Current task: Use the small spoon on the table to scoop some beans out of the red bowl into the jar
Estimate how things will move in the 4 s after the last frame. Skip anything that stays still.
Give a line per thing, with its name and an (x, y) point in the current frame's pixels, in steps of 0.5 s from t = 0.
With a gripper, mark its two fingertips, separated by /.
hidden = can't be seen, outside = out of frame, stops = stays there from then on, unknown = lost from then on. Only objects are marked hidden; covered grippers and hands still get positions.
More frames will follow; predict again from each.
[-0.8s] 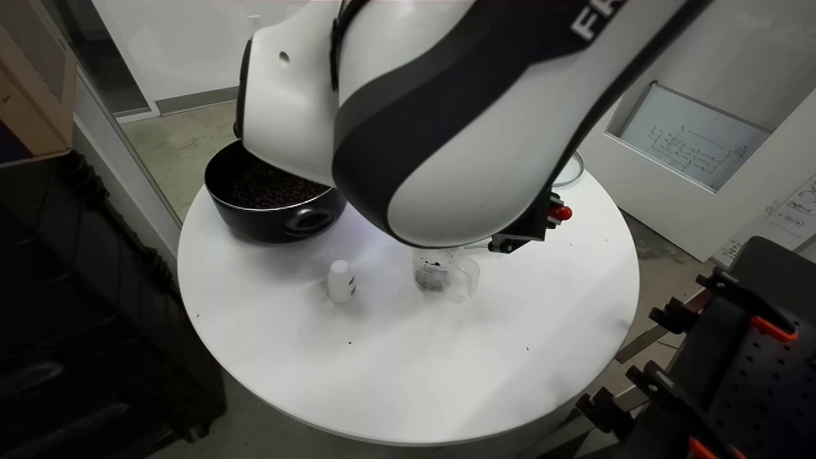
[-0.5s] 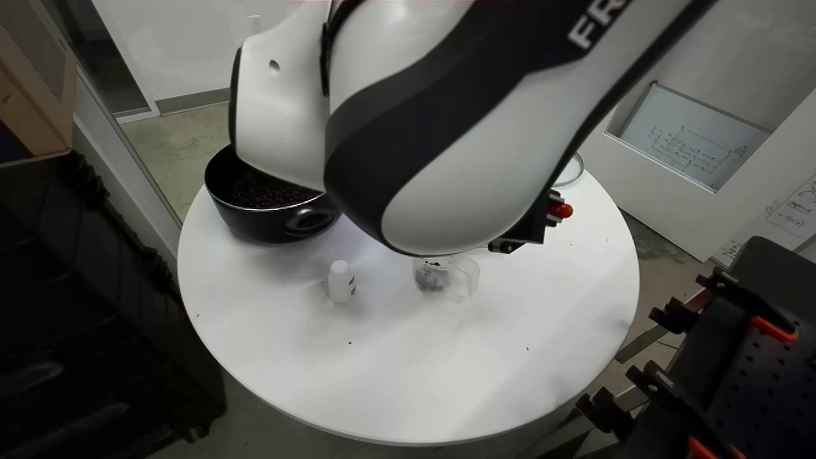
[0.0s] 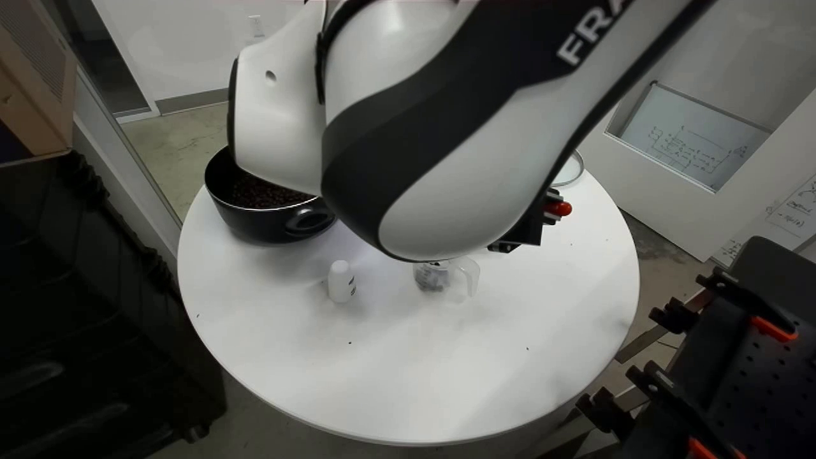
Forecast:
small metal spoon with red handle: (510, 186) (509, 187) (542, 185) (577, 182) (589, 184) (568, 195) (546, 204) (537, 204) (537, 204)
gripper: (553, 199)/(551, 214) (551, 200)/(548, 214) (563, 192)/(558, 203) (621, 195)/(614, 203) (633, 198)/(627, 205) (608, 208)/(604, 214) (581, 217)/(578, 223) (572, 213)/(567, 223) (573, 197)/(561, 219)

